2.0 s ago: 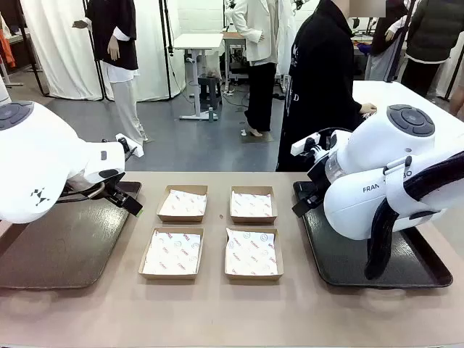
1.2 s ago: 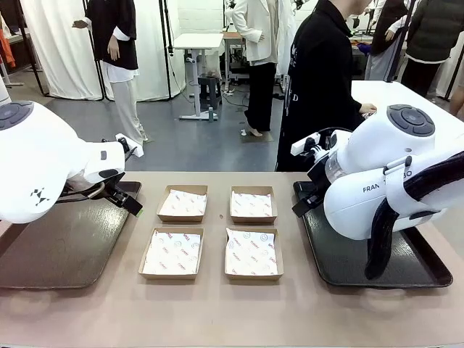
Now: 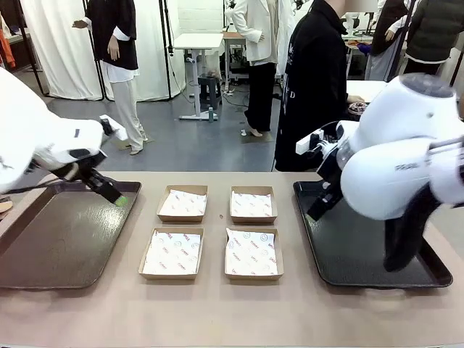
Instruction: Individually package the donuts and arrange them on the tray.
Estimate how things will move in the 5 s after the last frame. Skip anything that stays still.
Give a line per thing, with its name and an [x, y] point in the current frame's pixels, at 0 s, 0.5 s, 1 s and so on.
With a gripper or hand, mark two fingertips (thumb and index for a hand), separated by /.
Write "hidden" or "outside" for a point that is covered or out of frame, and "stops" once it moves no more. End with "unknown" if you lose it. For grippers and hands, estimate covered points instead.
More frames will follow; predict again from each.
small black serving tray: [367, 116] [360, 115] [349, 119] [308, 123] [262, 124] [240, 131] [234, 143] [227, 148] [214, 150] [208, 151] [211, 149]
chocolate sprinkled donut: hidden [346, 112] [332, 115] [289, 115] [246, 114] [227, 119] [223, 128] [214, 132] [199, 134] [191, 136] [194, 134]
red glazed donut: hidden [373, 115] [357, 122] [307, 123] [252, 124] [224, 130] [217, 140] [209, 147] [196, 150] [190, 153] [193, 150]
yellow glazed donut: hidden [375, 109] [366, 116] [326, 121] [278, 125] [254, 132] [250, 143] [244, 150] [233, 152] [226, 153] [229, 150]
purple sprinkled donut: [358, 109] [351, 106] [341, 109] [308, 113] [271, 115] [254, 121] [253, 131] [245, 135] [232, 136] [225, 137] [227, 135]
hand on the left: outside outside [334, 127]/[328, 133] [280, 125]/[273, 129] [225, 122]/[218, 124] [198, 126]/[191, 127] [190, 136]/[183, 137] [179, 142]/[172, 143] [163, 145]/[156, 147] [155, 149]/[148, 151] [158, 146]/[152, 149]
hand on the right: [360, 102]/[365, 101] [357, 99]/[362, 99] [360, 107]/[365, 106] [332, 117]/[338, 117] [296, 125]/[303, 126] [280, 135]/[288, 137] [280, 146]/[289, 149] [276, 151]/[285, 153] [265, 150]/[274, 153] [259, 151]/[267, 153] [262, 149]/[270, 150]
robot's left gripper: [124, 205]/[103, 187] [58, 215]/[44, 194] [57, 216]/[42, 195] [43, 197]/[38, 202] [1, 162]/[6, 189] outside outside stops
robot's right gripper: [332, 199]/[310, 218] [374, 200]/[354, 225] [377, 201]/[356, 225] [386, 212]/[369, 203] [404, 206]/[399, 177] [449, 208]/[450, 178] outside stops

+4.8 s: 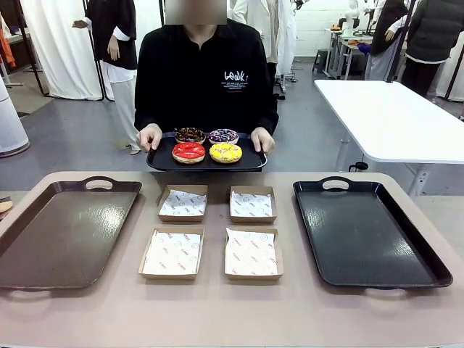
small black serving tray: [207, 151] [217, 146] [226, 142] [230, 140] [230, 140] [229, 139] [228, 139] stops
chocolate sprinkled donut: [190, 136] [200, 131] [209, 128] [213, 126] [213, 125] [213, 125] stops
red glazed donut: [188, 152] [199, 147] [208, 143] [213, 141] [213, 140] [212, 140] [211, 139] stops
yellow glazed donut: [225, 152] [235, 147] [243, 143] [247, 141] [247, 141] [246, 141] [245, 141] stops
purple sprinkled donut: [223, 137] [233, 132] [241, 129] [244, 128] [245, 127] [244, 127] [243, 127] stops
hand on the left: [154, 149]/[147, 152] [166, 143]/[159, 146] [176, 139]/[169, 142] stops
hand on the right: [258, 151]/[266, 152] [267, 145]/[275, 147] [275, 141]/[282, 143] [278, 139]/[285, 141] [277, 139]/[285, 141] [274, 140]/[284, 141] [272, 140]/[283, 141] [271, 140]/[282, 141] stops
robot's right gripper: outside outside outside [429, 189]/[413, 163] [355, 190]/[323, 174] [329, 224]/[294, 214] [323, 244]/[286, 238] [324, 243]/[287, 236] [323, 243]/[286, 237] [308, 250]/[269, 246] [296, 253]/[259, 250]

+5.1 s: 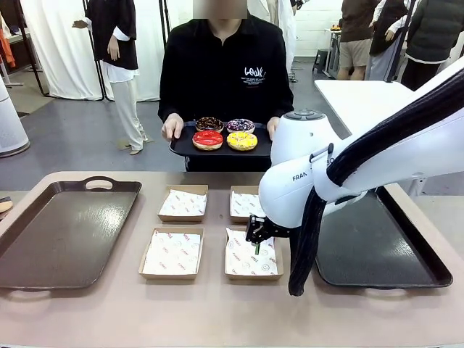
paper-lined cardboard box: [253, 254] [253, 254] [251, 254] [254, 243] [258, 233] [259, 213] [259, 177] [258, 167] stops
chocolate sprinkled donut: [210, 125] [209, 125] [210, 125] [210, 124] [210, 123] [210, 122] [210, 121] [210, 121] [211, 122] [212, 124] [223, 133]
hand on the left: [176, 138]/[170, 139] [176, 138]/[170, 139] [178, 136]/[170, 138] [177, 135]/[170, 137] [177, 133]/[170, 136] [176, 132]/[170, 135] [176, 131]/[170, 135] [180, 129]/[171, 134] [195, 118]/[201, 114] [211, 122]/[223, 119] [226, 130]/[238, 131]
robot's right gripper: [295, 254]/[259, 251] [277, 257]/[272, 256] [280, 255]/[269, 254] [276, 250]/[276, 250] [280, 239]/[279, 238] [293, 206]/[292, 206] [289, 171]/[288, 171] [285, 163]/[284, 163] stops

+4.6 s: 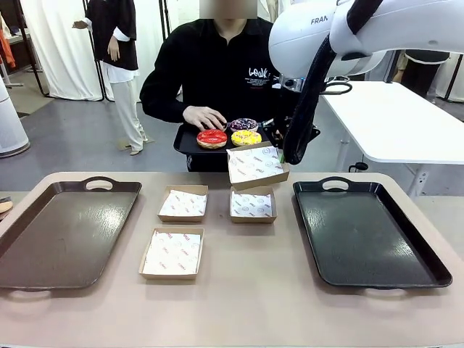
paper-lined cardboard box: [258, 165] [258, 165] [258, 165] [258, 166] [258, 167] [279, 164] [314, 164] [348, 169] [358, 181] stops
small black serving tray: [229, 138] [229, 139] [229, 140] [231, 141] [233, 141] [225, 142] [217, 144] [219, 143] [222, 139] [226, 138] [226, 138]
chocolate sprinkled donut: [212, 124] [226, 135] [240, 146] [250, 160] [254, 166] [275, 164] [309, 164] [341, 169] [350, 182] stops
red glazed donut: [212, 138] [211, 140] [211, 141] [213, 142] [216, 141] [209, 142] [201, 144] [201, 143] [205, 138] stops
yellow glazed donut: [246, 139] [246, 140] [247, 140] [249, 141] [251, 140] [243, 142] [235, 144] [236, 143] [239, 139] stops
purple sprinkled donut: [244, 126] [244, 127] [245, 127] [247, 128] [249, 128] [241, 130] [233, 132] [233, 131] [237, 129] stops
hand on the left: [215, 123]/[226, 122] [229, 131]/[240, 133] [244, 139]/[255, 145] [259, 139]/[261, 148] [215, 126]/[207, 135] [176, 129]/[167, 134] [171, 139]/[163, 142] [172, 139]/[162, 143] [177, 134]/[166, 138] [181, 132]/[170, 137] [181, 133]/[170, 137]
hand on the right: [277, 136]/[283, 138] [277, 137]/[282, 139] [276, 138]/[282, 140] [278, 138]/[283, 141] [280, 138]/[284, 140] [272, 137]/[278, 141] [264, 136]/[271, 142] [263, 134]/[272, 141] [267, 130]/[276, 138] [271, 129]/[280, 139] [271, 130]/[280, 140]
robot's left gripper: outside outside outside outside outside outside [42, 188]/[22, 202] [100, 217]/[71, 217] [140, 208]/[108, 204] [144, 214]/[111, 209] [144, 212]/[111, 207]
robot's right gripper: [284, 162]/[284, 161] [284, 162]/[284, 161] [284, 162]/[284, 161] [284, 162]/[284, 161] [285, 161]/[284, 161] [296, 161]/[296, 161] [353, 151]/[352, 151] [378, 160]/[377, 160] [382, 180]/[382, 180] stops

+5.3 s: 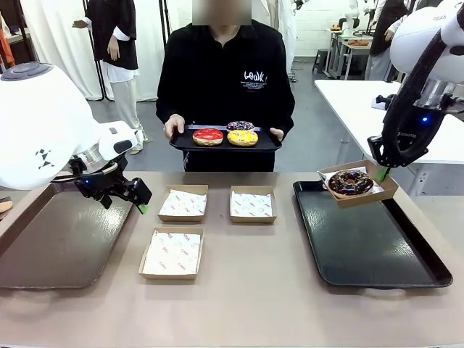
paper-lined cardboard box: [359, 183] [368, 213] [363, 232] [357, 233] [351, 234] [344, 236] [341, 242] stops
small black serving tray: [225, 138] [230, 136] [233, 137] [234, 137] stops
chocolate sprinkled donut: [351, 183] [360, 215] [356, 233] [350, 234] [344, 234] [337, 237] [335, 244] stops
red glazed donut: [207, 137] [212, 134] [215, 136] [216, 136] stops
yellow glazed donut: [242, 138] [246, 136] [250, 136] [251, 137] stops
purple sprinkled donut: [240, 128] [245, 126] [248, 126] [249, 126] [250, 126] stops
hand on the left: [181, 133]/[170, 136] [186, 130]/[175, 134] [188, 130]/[178, 134] [190, 129]/[179, 134] [192, 129]/[180, 133] stops
hand on the right: [270, 129]/[280, 139] [276, 128]/[284, 138] [279, 128]/[287, 138] [280, 129]/[288, 138] [282, 130]/[289, 138] [285, 129]/[291, 138] stops
robot's left gripper: [144, 212]/[111, 207] [155, 219]/[118, 219] [162, 232]/[125, 234] [164, 233]/[127, 237] [163, 234]/[127, 237] [162, 245]/[124, 249] [164, 256]/[126, 258] [163, 255]/[125, 258] [164, 254]/[126, 257] [160, 254]/[138, 256] [159, 253]/[142, 255]
robot's right gripper: [382, 181]/[382, 181] [393, 209]/[392, 209] [389, 231]/[388, 231] [378, 233]/[377, 233] [377, 234]/[377, 234] [368, 236]/[368, 236] [365, 243]/[365, 243] [366, 245]/[366, 245] [367, 245]/[366, 245] [375, 247]/[358, 244] [378, 248]/[355, 244]

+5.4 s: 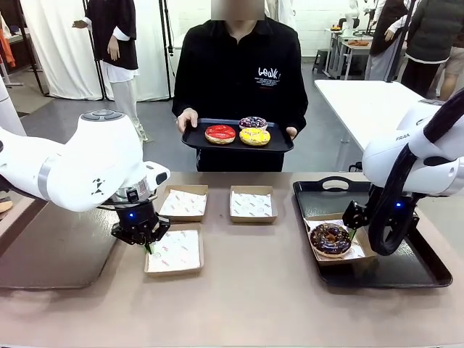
paper-lined cardboard box: [175, 250] [174, 250] [174, 249] [172, 249] [171, 233] [174, 188] [186, 168] [193, 162] stops
red glazed donut: [220, 134] [220, 134] [220, 133] [220, 132] [221, 131] [222, 130] [221, 130] [222, 131] [220, 129] [208, 137] [197, 159]
hand on the left: [194, 126]/[183, 131] [194, 126]/[183, 131] [194, 125]/[183, 130] [195, 124]/[183, 129] [195, 123]/[184, 128] [196, 122]/[184, 127] [207, 114]/[197, 118] [224, 116]/[219, 120] [235, 125]/[232, 130] [226, 135]/[216, 142] [218, 158]/[207, 165]
robot's left gripper: [151, 252]/[149, 252] [150, 252]/[149, 252] [149, 251]/[149, 251] [147, 251]/[147, 251] [146, 240]/[146, 240] [147, 185]/[147, 185] [166, 160]/[166, 160] stops
robot's right gripper: [386, 247]/[352, 240] [385, 246]/[352, 239] [393, 245]/[359, 237] [401, 238]/[365, 230] [402, 235]/[369, 223] [430, 190]/[411, 162] outside outside outside stops

